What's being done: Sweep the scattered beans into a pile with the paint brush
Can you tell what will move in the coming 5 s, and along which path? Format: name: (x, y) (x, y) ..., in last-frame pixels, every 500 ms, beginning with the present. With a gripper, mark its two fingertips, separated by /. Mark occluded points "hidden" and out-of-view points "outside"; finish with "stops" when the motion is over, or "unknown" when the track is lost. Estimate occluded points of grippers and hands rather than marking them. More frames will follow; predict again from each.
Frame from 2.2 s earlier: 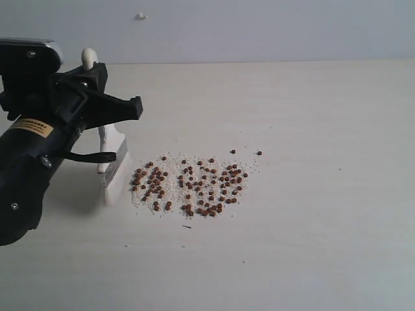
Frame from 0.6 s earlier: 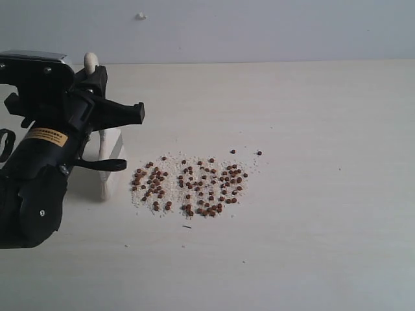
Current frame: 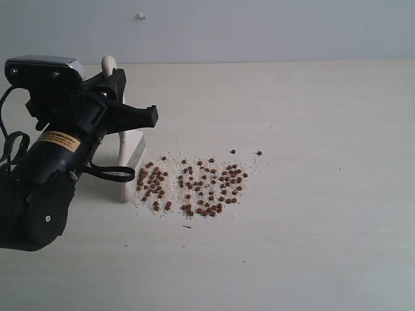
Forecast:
white paint brush: (124, 136) (139, 135) (139, 135) (134, 128) (122, 130) (109, 137) (111, 161) (126, 156) (135, 156) (139, 155) (130, 145)
robot's left gripper: (122, 75)/(130, 76) (137, 76)/(145, 77) (137, 76)/(146, 77) (133, 68)/(141, 69) (125, 69)/(133, 70) (101, 78)/(111, 78) (101, 98)/(111, 98) (119, 92)/(129, 92) (126, 92)/(135, 92) (130, 92)/(139, 92) (123, 76)/(132, 75)

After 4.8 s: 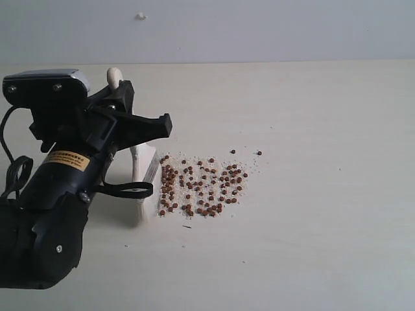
white paint brush: (137, 153) (119, 133) (103, 104) (119, 101) (133, 103) (139, 110) (139, 121) (141, 106) (156, 110) (172, 108) (174, 92)
robot's left gripper: (128, 88)/(137, 88) (121, 74)/(131, 75) (107, 27)/(117, 29) (130, 42)/(138, 46) (142, 47)/(149, 50) (149, 56)/(156, 59) (151, 65)/(157, 69) (154, 52)/(161, 56) (168, 58)/(174, 62) (182, 55)/(188, 59) (184, 36)/(191, 40)

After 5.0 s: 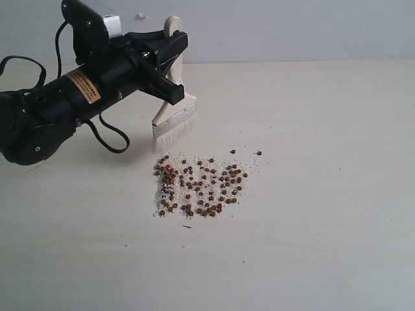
white paint brush: (174, 92) (162, 93) (155, 100) (154, 115) (170, 124) (177, 132) (175, 124) (172, 105) (141, 110) (103, 121) (106, 129)
robot's left gripper: (184, 36)/(191, 40) (170, 37)/(177, 40) (172, 53)/(178, 58) (170, 65)/(176, 70) (188, 71)/(192, 76) (194, 82)/(198, 87) (187, 69)/(191, 73) (184, 57)/(188, 62) (103, 41)/(110, 42) (48, 47)/(56, 47) (93, 58)/(99, 58)

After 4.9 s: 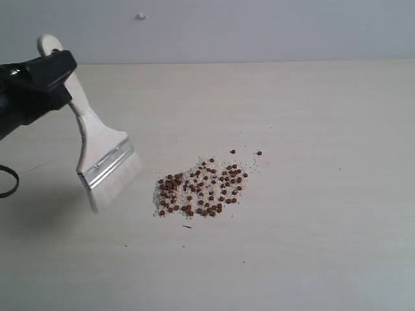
white paint brush: (95, 132) (153, 114) (207, 111) stops
robot's left gripper: (63, 55)/(70, 55) (141, 38)/(149, 38) (206, 37)/(214, 38) (211, 40)/(219, 40) stops

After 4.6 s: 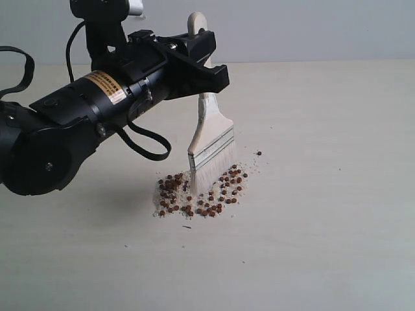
white paint brush: (209, 113) (209, 113) (209, 113) (209, 113) (222, 116) (235, 119) (243, 125) (248, 132) (243, 117) (250, 114) (259, 107)
robot's left gripper: (211, 40)/(219, 41) (211, 40)/(219, 41) (211, 40)/(219, 41) (211, 40)/(219, 41) (187, 50)/(194, 46) (197, 59)/(204, 53) (221, 65)/(229, 60) (212, 76)/(219, 71) (205, 69)/(212, 64) (219, 64)/(227, 59) (226, 49)/(234, 44)

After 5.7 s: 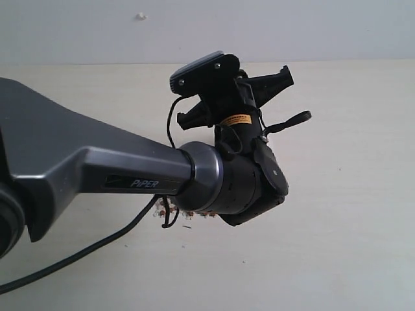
white paint brush: (257, 128) (251, 131) (247, 133) (244, 136) (244, 133) (244, 133) (260, 121) (276, 108) (292, 96) (282, 107) (268, 110)
robot's left gripper: (230, 71)/(238, 68) (214, 82)/(222, 79) (214, 94)/(222, 90) (213, 93)/(221, 90) (212, 90)/(220, 87) (211, 89)/(220, 87) (214, 84)/(222, 82) (242, 68)/(251, 66) (270, 38)/(280, 36) (250, 61)/(258, 58) (232, 68)/(240, 65)

